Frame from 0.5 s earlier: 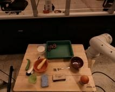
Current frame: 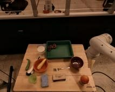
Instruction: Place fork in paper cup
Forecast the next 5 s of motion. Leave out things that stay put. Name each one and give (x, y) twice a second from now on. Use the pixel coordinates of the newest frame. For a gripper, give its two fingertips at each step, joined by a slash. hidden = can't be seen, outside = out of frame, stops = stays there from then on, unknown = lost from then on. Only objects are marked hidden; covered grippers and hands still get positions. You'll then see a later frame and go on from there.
robot's right gripper: (90, 67)/(86, 53) (90, 67)/(86, 53) (90, 67)/(86, 53) (88, 69)/(83, 55) (87, 70)/(82, 57) (85, 71)/(78, 58) (81, 73)/(74, 60) (78, 74)/(71, 61) (76, 76)/(69, 62) (74, 77)/(67, 63) (72, 78)/(65, 64)

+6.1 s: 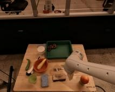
silver metal fork: (61, 69) (61, 69) (61, 69) (61, 69) (61, 69) (61, 69) (61, 68) (61, 67) (60, 65) (59, 64) (59, 62)
robot's right gripper: (70, 79)/(62, 66) (68, 76)/(60, 63) (65, 73)/(59, 62) (64, 72)/(58, 61) (63, 72)/(58, 62) (63, 73)/(58, 63) (61, 70)/(60, 66) (61, 68)/(60, 68) (60, 68)/(60, 68) (59, 66)/(59, 65) (59, 64)/(59, 64)

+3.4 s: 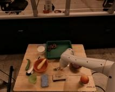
silver metal fork: (61, 68) (60, 66) (60, 64) (59, 62) (58, 60) (57, 58) (56, 56) (55, 55) (55, 53) (54, 51) (53, 49)
robot's right gripper: (61, 68)/(61, 68) (61, 68)/(60, 68) (59, 66)/(59, 65) (59, 65)/(59, 64) (60, 62)/(59, 62) (60, 60)/(59, 59) (59, 57)/(59, 56) (59, 54)/(58, 54) (57, 52)/(57, 52) (56, 50)/(55, 50) (54, 48)/(53, 48)

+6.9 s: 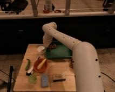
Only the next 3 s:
silver metal fork: (45, 48) (42, 48) (40, 48) (40, 48) (41, 49) (43, 49) (44, 48)
robot's right gripper: (46, 47)/(46, 47) (43, 47)/(42, 47) (41, 48)/(40, 47) (44, 49)/(37, 47) (46, 50)/(35, 46) stops

